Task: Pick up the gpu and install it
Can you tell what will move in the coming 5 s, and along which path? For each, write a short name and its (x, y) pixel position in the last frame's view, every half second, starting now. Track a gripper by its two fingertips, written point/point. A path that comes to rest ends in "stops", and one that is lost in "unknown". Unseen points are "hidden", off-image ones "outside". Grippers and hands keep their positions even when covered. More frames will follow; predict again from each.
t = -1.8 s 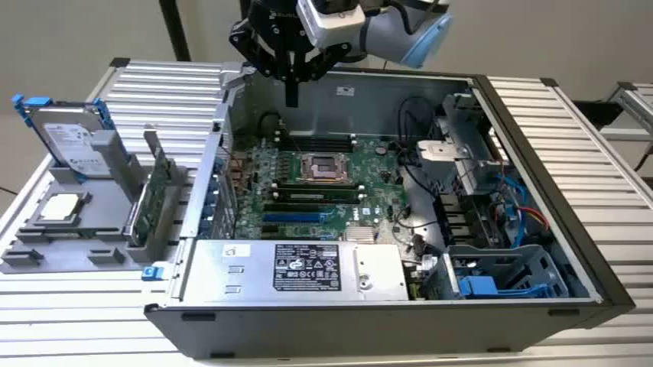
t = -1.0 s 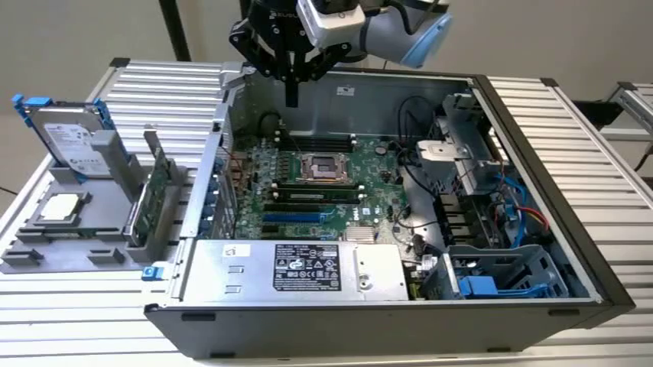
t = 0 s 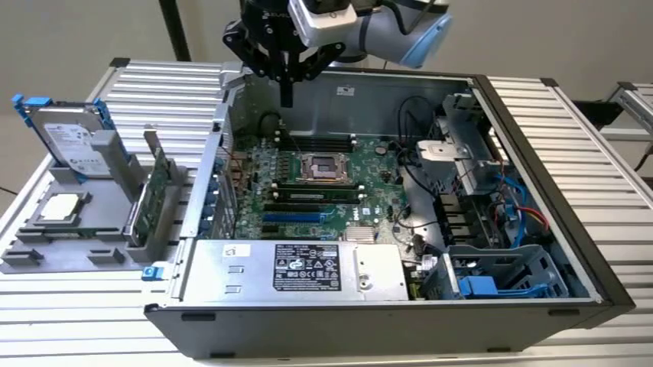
gripper: (291, 104)/(291, 104) (287, 105)/(287, 105) (283, 106)/(283, 106) (278, 108)/(278, 108) (274, 109)/(274, 109) (270, 110)/(270, 110) (266, 111)/(266, 111) (261, 112)/(261, 112) (257, 112)/(257, 112) (252, 113)/(252, 113) (247, 114)/(247, 114)

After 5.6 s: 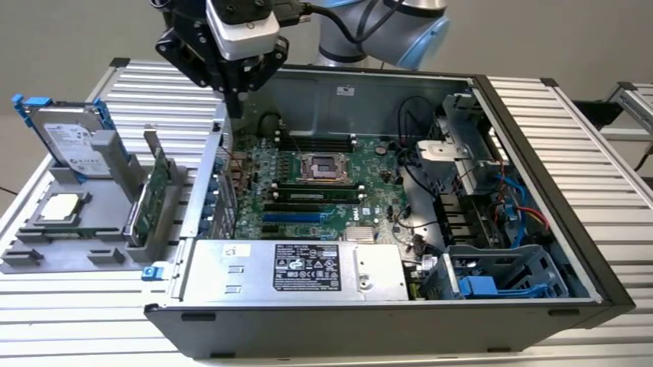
gripper: (242, 115)/(242, 115) (237, 115)/(237, 115) (232, 116)/(232, 116) (228, 116)/(228, 116) (223, 116)/(223, 116) (219, 117)/(219, 117) (214, 117)/(214, 117) (210, 117)/(210, 117) (206, 117)/(206, 117) (201, 117)/(201, 117) (197, 116)/(197, 116)

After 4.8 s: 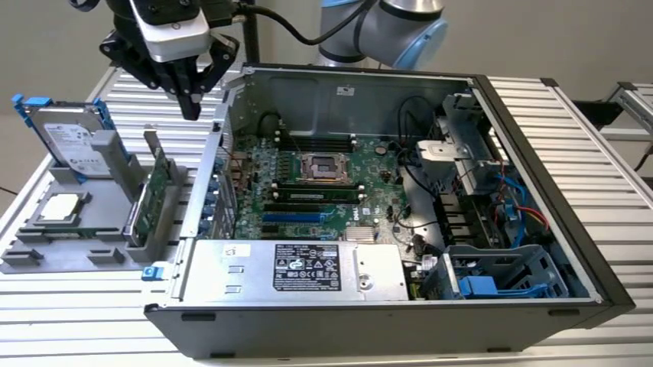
gripper: (199, 117)/(199, 117) (195, 116)/(195, 116) (190, 116)/(190, 116) (186, 116)/(186, 116) (182, 116)/(182, 116) (177, 116)/(177, 116) (173, 116)/(173, 116) (169, 116)/(169, 116) (165, 116)/(165, 116) (161, 116)/(161, 116) (158, 116)/(158, 116)

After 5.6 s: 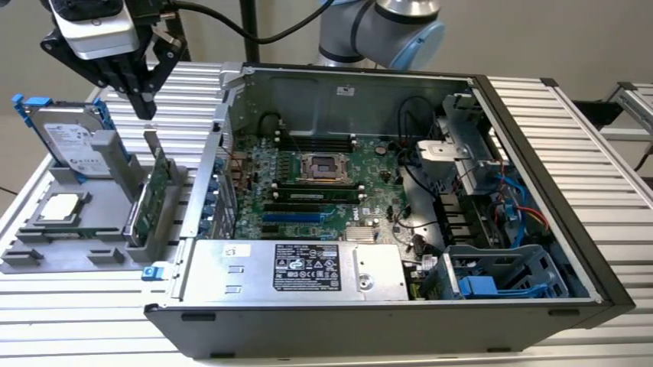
gripper: (154, 116)/(154, 116) (150, 116)/(150, 116) (146, 116)/(146, 116) (142, 116)/(142, 116) (138, 116)/(138, 116) (133, 116)/(133, 116) (129, 115)/(129, 115) (124, 115)/(124, 115) (120, 115)/(120, 115) (117, 115)/(117, 115) (114, 115)/(114, 115)

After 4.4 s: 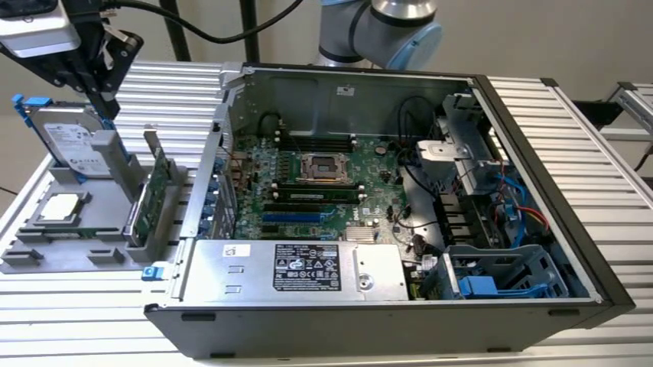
gripper: (118, 115)/(118, 115) (114, 115)/(114, 115) (111, 115)/(111, 115) (110, 115)/(110, 115) (110, 115)/(110, 115) (110, 115)/(110, 115) (143, 108)/(65, 104) stops

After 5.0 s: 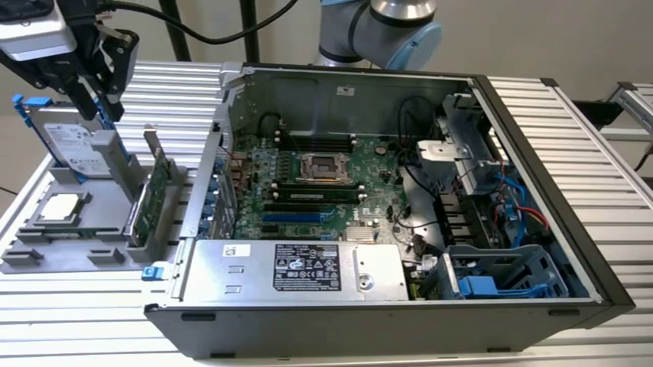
gripper: (145, 109)/(66, 107) (145, 110)/(66, 108) (146, 110)/(67, 108) (146, 111)/(67, 109) (146, 112)/(68, 110) (147, 113)/(69, 111) (147, 114)/(69, 113) (148, 116)/(71, 115) (149, 117)/(71, 116) stops

